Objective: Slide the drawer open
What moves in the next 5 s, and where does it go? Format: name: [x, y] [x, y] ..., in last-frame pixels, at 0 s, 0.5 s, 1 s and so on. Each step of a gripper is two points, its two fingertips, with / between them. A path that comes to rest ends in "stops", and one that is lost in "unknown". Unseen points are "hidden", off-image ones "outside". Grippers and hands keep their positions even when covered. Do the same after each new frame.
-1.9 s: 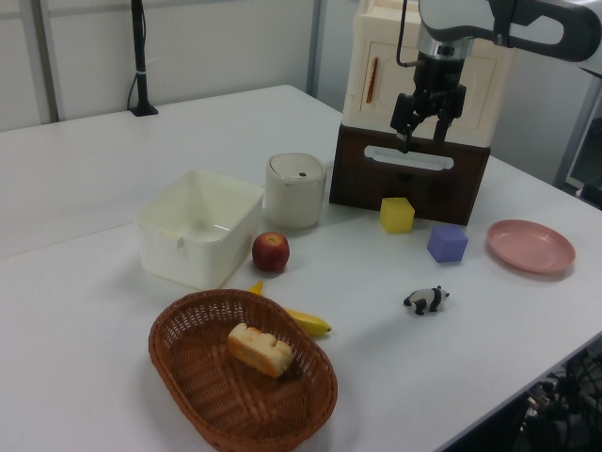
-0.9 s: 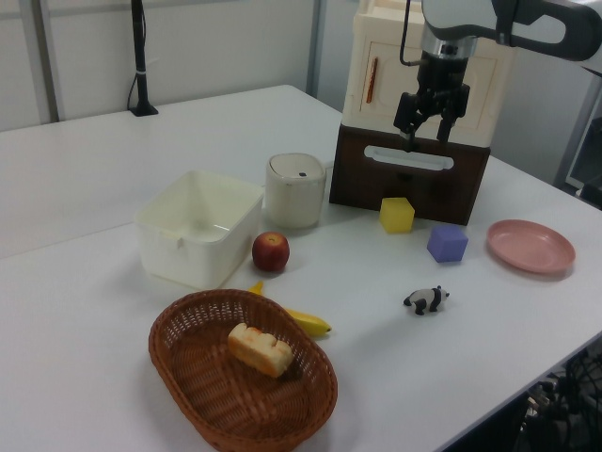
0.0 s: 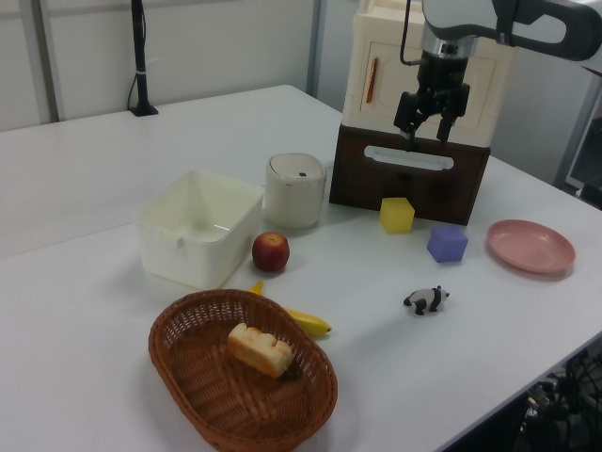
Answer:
gripper: [441, 140]/[408, 149] [444, 129]/[428, 146] [422, 137]/[413, 159] [412, 142]/[404, 166] [406, 145]/[398, 169] [406, 147]/[398, 171] [405, 149]/[396, 174] [405, 151]/[396, 176] [403, 156]/[395, 181] stops

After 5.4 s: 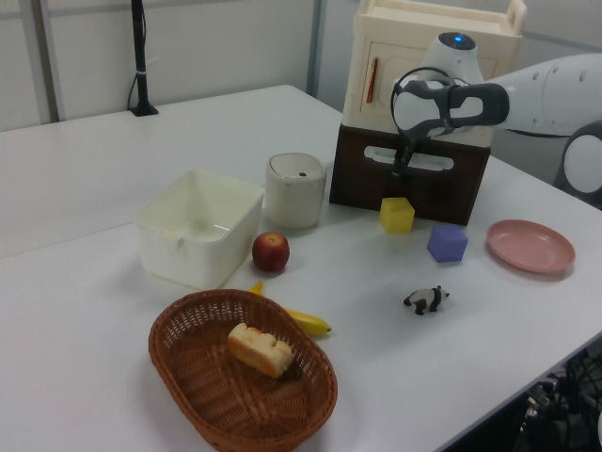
gripper: [399, 162]/[394, 177] [401, 159]/[396, 174] [402, 160]/[397, 172] [403, 157]/[398, 169] stops

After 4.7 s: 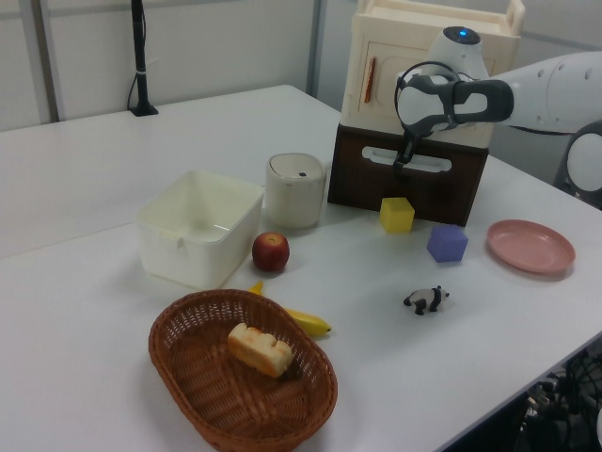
brown drawer with white handle: [409, 161] [409, 161] [409, 162] [408, 164] [408, 166] [407, 169] [405, 172] stops
gripper: [399, 162]/[398, 166] [399, 164]/[398, 167] [399, 165]/[398, 168] [398, 168]/[397, 171] [396, 173]/[396, 176] [395, 179]/[394, 182] [392, 186]/[391, 189] [391, 187]/[391, 191] [387, 187]/[386, 193] [386, 182]/[384, 195] [401, 171]/[393, 191]

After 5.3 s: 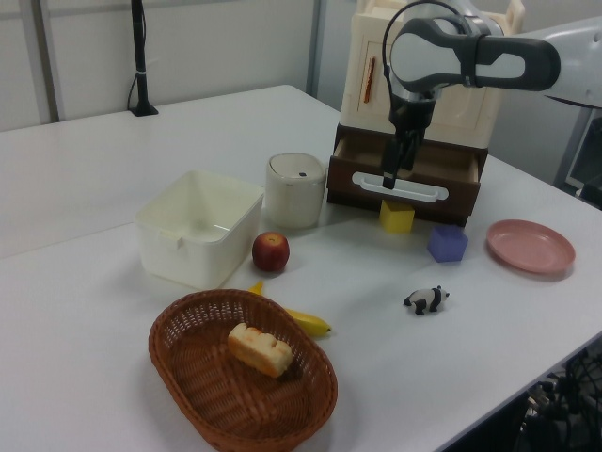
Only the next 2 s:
gripper: [406, 169]/[389, 187] [412, 175]/[377, 186] [436, 151]/[398, 159] [432, 153]/[393, 161] [432, 154]/[393, 160]

